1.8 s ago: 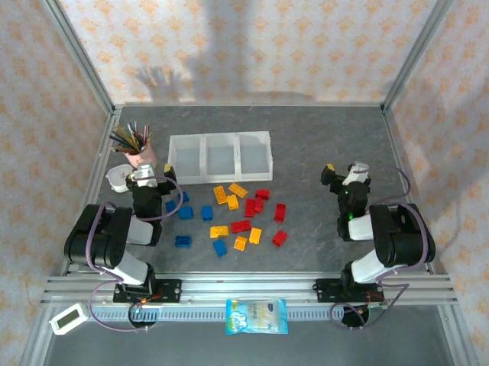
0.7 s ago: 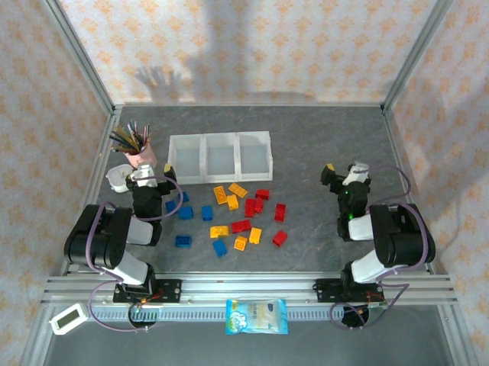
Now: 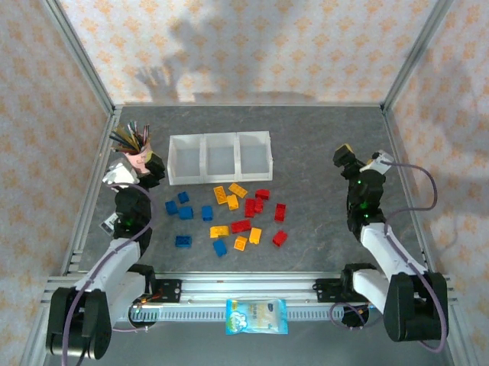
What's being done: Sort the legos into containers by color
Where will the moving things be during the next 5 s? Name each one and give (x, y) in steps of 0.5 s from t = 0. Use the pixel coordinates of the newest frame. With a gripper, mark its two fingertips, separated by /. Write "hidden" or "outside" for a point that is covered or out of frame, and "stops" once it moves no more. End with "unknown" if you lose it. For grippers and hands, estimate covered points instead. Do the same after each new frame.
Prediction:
blue lego brick: (171, 207) (171, 207) (171, 207) hidden hidden hidden hidden hidden (193, 162) stops
robot's left gripper: (124, 164)/(149, 152) (136, 175)/(156, 158) (153, 203)/(176, 188) (158, 211)/(177, 201) (164, 209)/(176, 203) (167, 206)/(173, 203) (164, 182)/(170, 179) (176, 157)/(181, 154) (185, 152)/(191, 149) (176, 166)/(187, 162) (171, 200)/(189, 194)
robot's right gripper: (347, 147)/(368, 161) (315, 154)/(336, 165) (256, 180)/(280, 182) (234, 188)/(259, 187) (234, 192)/(259, 190) (234, 192)/(259, 190) (230, 182)/(255, 181) (231, 165)/(256, 166) (234, 163)/(260, 164) (232, 169)/(258, 169) (225, 190)/(250, 188)

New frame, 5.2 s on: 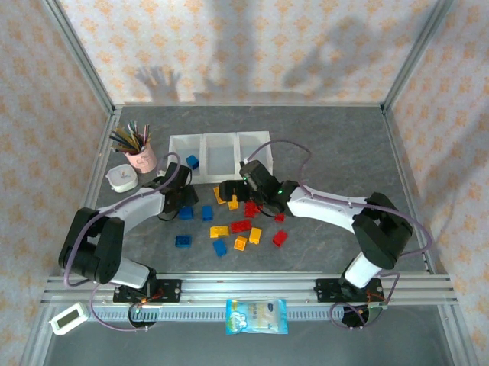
robot's left gripper: (173, 203)/(191, 197) (176, 201)/(189, 195) (178, 198)/(185, 195) (176, 182)/(184, 179) (181, 160)/(188, 158) (175, 159)/(187, 155) (166, 157)/(180, 152) (162, 199)/(180, 192) (170, 216)/(189, 208) (176, 215)/(193, 209) (179, 213)/(189, 209)
robot's right gripper: (224, 189)/(248, 188) (224, 189)/(249, 187) (224, 190)/(249, 188) (221, 183)/(246, 182) (224, 173)/(249, 173) (221, 167)/(246, 166) (221, 172)/(246, 170) (219, 196)/(243, 192) stops

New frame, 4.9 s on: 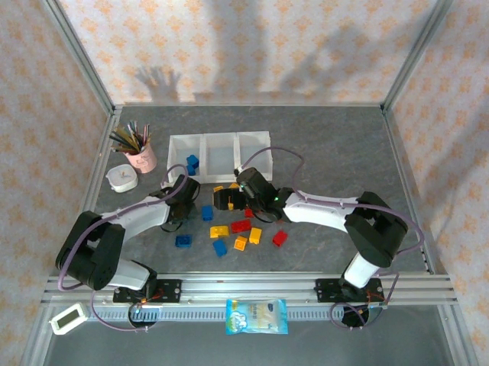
robot's left gripper: (178, 214)/(189, 210) (180, 197)/(191, 193) (186, 157)/(197, 153) (183, 151)/(194, 146) (177, 150)/(195, 144) (178, 176)/(198, 169) (194, 206)/(214, 201) (201, 213)/(215, 211) (203, 213)/(211, 212) (196, 188)/(204, 186) (179, 154)/(187, 151)
robot's right gripper: (217, 198)/(241, 195) (215, 193)/(239, 190) (223, 176)/(247, 175) (225, 172)/(250, 172) (225, 173)/(250, 172) (231, 192)/(256, 189) (232, 208)/(256, 205) (233, 205)/(257, 203) (233, 205)/(257, 203) (229, 197)/(253, 196) (230, 180)/(254, 181)

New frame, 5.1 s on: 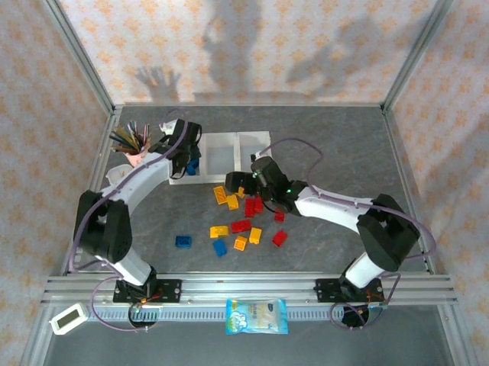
robot's left gripper: (178, 151)/(186, 148) (175, 147)/(186, 143) (170, 148)/(185, 142) (170, 193)/(191, 186) (170, 232)/(191, 223) (179, 239)/(198, 232) (182, 240)/(194, 236) (184, 222)/(195, 217) (175, 171)/(186, 166) (174, 158)/(186, 153) (172, 154)/(188, 148)
robot's right gripper: (230, 179)/(254, 180) (227, 174)/(251, 175) (227, 176)/(252, 175) (225, 198)/(249, 193) (222, 220)/(245, 214) (221, 218)/(245, 213) (221, 217)/(245, 213) (221, 202)/(245, 200) (230, 179)/(254, 180) stops

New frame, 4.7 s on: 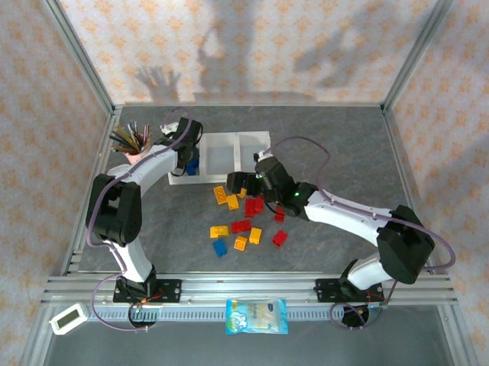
robot's left gripper: (172, 156)/(186, 150) (171, 154)/(189, 147) (188, 195)/(209, 190) (210, 239)/(232, 236) (210, 248)/(228, 245) (212, 247)/(221, 245) (207, 226)/(215, 223) (181, 173)/(190, 170) (177, 161)/(187, 157) (176, 156)/(191, 151) (191, 183)/(211, 179)
robot's right gripper: (231, 178)/(256, 179) (232, 179)/(256, 178) (244, 201)/(268, 200) (251, 224)/(275, 222) (252, 220)/(276, 219) (251, 219)/(274, 218) (244, 202)/(268, 203) (235, 183)/(259, 185) (235, 183)/(259, 185) (239, 183)/(264, 183) (248, 193)/(272, 194)

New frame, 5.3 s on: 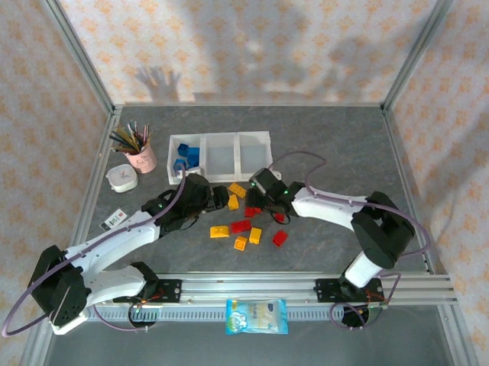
red lego brick: (258, 205) (258, 205) hidden hidden (248, 180) hidden (228, 163) stops
robot's left gripper: (200, 198)/(223, 192) (207, 204)/(230, 196) (207, 204)/(231, 196) (206, 202)/(230, 194) (183, 184)/(208, 172) (173, 181)/(198, 169) (176, 183)/(200, 171) (191, 199)/(215, 190) (194, 212)/(217, 202) (194, 211)/(217, 201) (194, 207)/(218, 197)
robot's right gripper: (251, 199)/(269, 202) (256, 202)/(268, 205) (260, 204)/(268, 206) (261, 198)/(266, 199) (235, 165)/(239, 165) (220, 151)/(228, 151) (229, 157)/(242, 156) (245, 194)/(261, 193) (243, 208)/(260, 207) (245, 208)/(257, 207) (247, 204)/(255, 203)

